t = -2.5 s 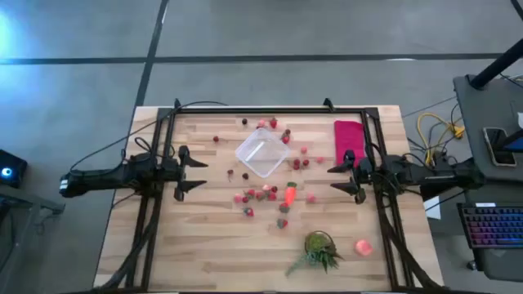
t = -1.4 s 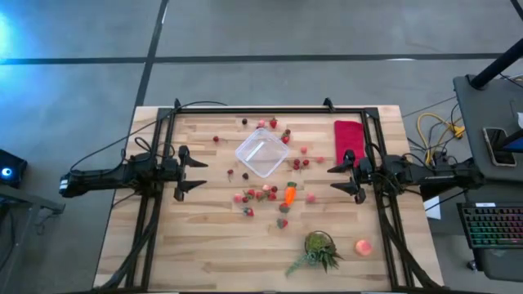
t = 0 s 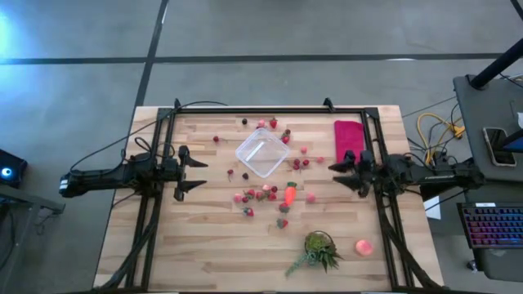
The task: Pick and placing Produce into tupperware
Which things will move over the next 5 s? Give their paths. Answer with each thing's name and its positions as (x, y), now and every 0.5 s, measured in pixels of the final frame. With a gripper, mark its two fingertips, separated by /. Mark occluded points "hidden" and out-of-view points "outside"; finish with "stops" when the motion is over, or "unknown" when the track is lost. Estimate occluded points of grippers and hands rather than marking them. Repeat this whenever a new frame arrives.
robot's right gripper: (332, 176)/(328, 167) (346, 134)/(341, 136) (352, 127)/(348, 130) (350, 128)/(348, 130) (345, 138)/(342, 134) (344, 142)/(352, 136) (358, 187)/(366, 178) (371, 226)/(380, 218) (365, 248)/(379, 244) (359, 254)/(373, 250) (358, 250)/(372, 246)

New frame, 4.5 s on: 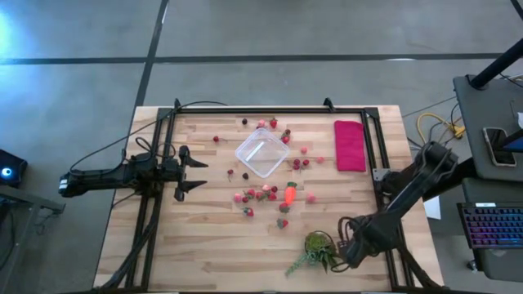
pink peach: hidden hidden hidden hidden hidden hidden (326, 185) (295, 164) (271, 147) (275, 146) hidden
robot's right gripper: (359, 254)/(373, 250) (358, 250)/(372, 246) (359, 250)/(373, 245) (357, 250)/(369, 244) (351, 243)/(363, 237) (352, 230)/(364, 225) (320, 188)/(330, 182) (284, 161)/(291, 153) (271, 153)/(277, 144) (271, 152)/(279, 139) (274, 147)/(283, 135)

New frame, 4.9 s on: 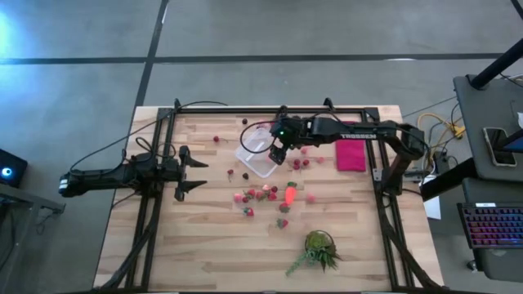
robot's right gripper: (271, 149)/(280, 136) (293, 145)/(303, 133) (314, 151)/(326, 142) (312, 150)/(325, 141) (297, 140)/(309, 132) (300, 138)/(311, 129) (321, 155)/(333, 147) (328, 166)/(337, 154) (322, 164)/(332, 153) (320, 167)/(330, 157) (320, 162)/(327, 150)

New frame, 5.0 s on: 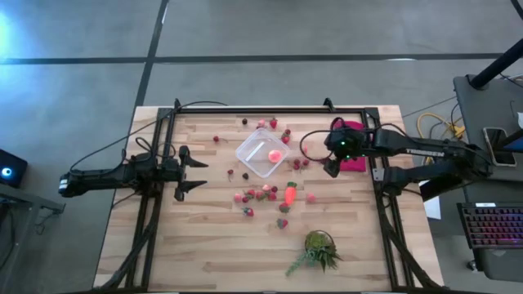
robot's right gripper: (320, 162)/(327, 150) (327, 158)/(332, 145) (327, 159)/(332, 146) (329, 159)/(334, 146) (336, 156)/(340, 142) (335, 156)/(340, 142) (340, 155)/(344, 141) (340, 152)/(345, 139) (328, 150)/(337, 139) (335, 173)/(347, 167) (329, 164)/(342, 161)

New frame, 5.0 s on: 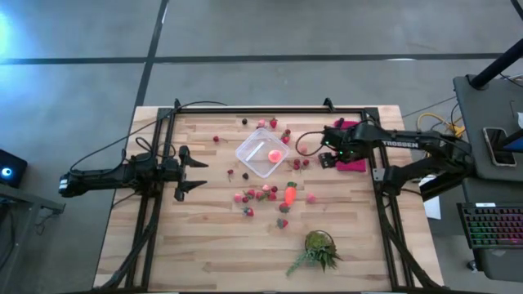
robot's right gripper: (329, 164)/(342, 161) (319, 164)/(332, 159) (315, 163)/(325, 157) (317, 161)/(322, 157) (318, 161)/(323, 158) (299, 151)/(302, 148) (273, 149)/(277, 145) (270, 146)/(278, 138) (303, 146)/(312, 137) (299, 151)/(308, 145) (301, 151)/(309, 145)

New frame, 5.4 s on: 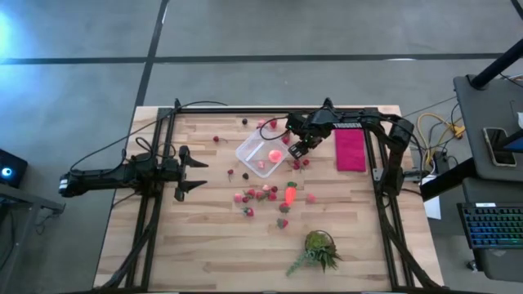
robot's right gripper: (302, 151)/(308, 147) (296, 147)/(300, 145) (272, 142)/(276, 139) (277, 150)/(283, 143) (305, 161)/(312, 153) (307, 164)/(311, 156) (311, 169)/(311, 160) (308, 167)/(307, 159) stops

